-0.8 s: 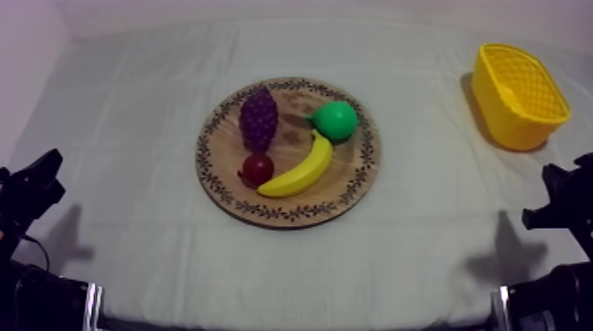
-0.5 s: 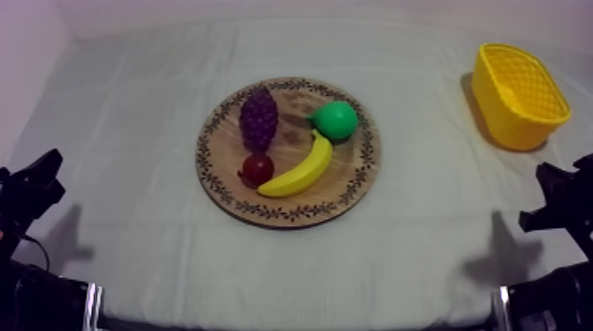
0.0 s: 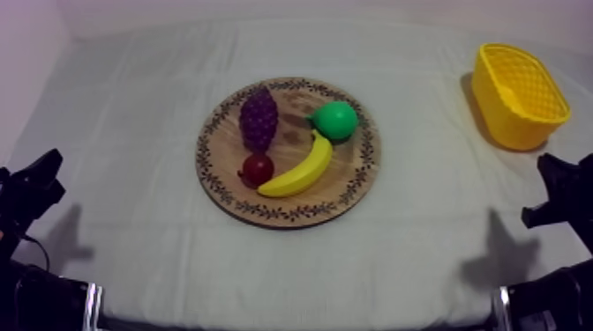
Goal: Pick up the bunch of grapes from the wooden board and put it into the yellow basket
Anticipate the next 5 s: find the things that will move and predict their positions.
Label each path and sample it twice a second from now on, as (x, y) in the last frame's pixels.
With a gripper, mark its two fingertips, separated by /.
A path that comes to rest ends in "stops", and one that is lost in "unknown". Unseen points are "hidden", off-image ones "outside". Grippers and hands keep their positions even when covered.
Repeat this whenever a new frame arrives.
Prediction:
purple bunch of grapes: (258, 119) (258, 119) (258, 119) (258, 119) (258, 119) (258, 119) (258, 119) (258, 119) (258, 119) (265, 112) (276, 100)
robot's right gripper: (547, 164)/(548, 164) (543, 119)/(543, 119) (499, 42)/(499, 41) outside outside outside (255, 34)/(280, 27) (231, 48)/(302, 30) (237, 90)/(297, 69) (236, 120)/(288, 98) (244, 125)/(284, 108)

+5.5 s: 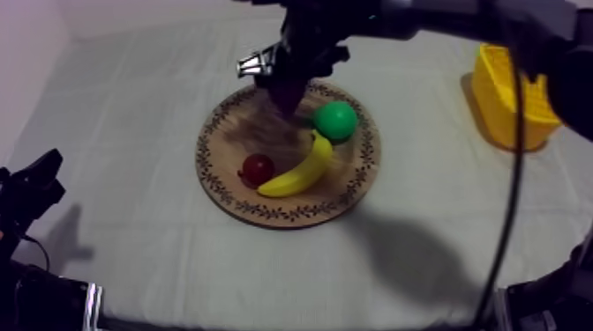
purple bunch of grapes: (286, 88) (373, 11) (485, 2) (547, 11) (540, 47) (513, 104) (511, 103) (501, 97) stops
robot's right gripper: (266, 88)/(307, 72) (346, 5)/outside outside outside (530, 38)/(564, 40) (510, 68)/(550, 69) (523, 40)/(568, 44) (559, 20)/outside (561, 76)/outside (549, 154)/(573, 148) (552, 165)/(553, 165)

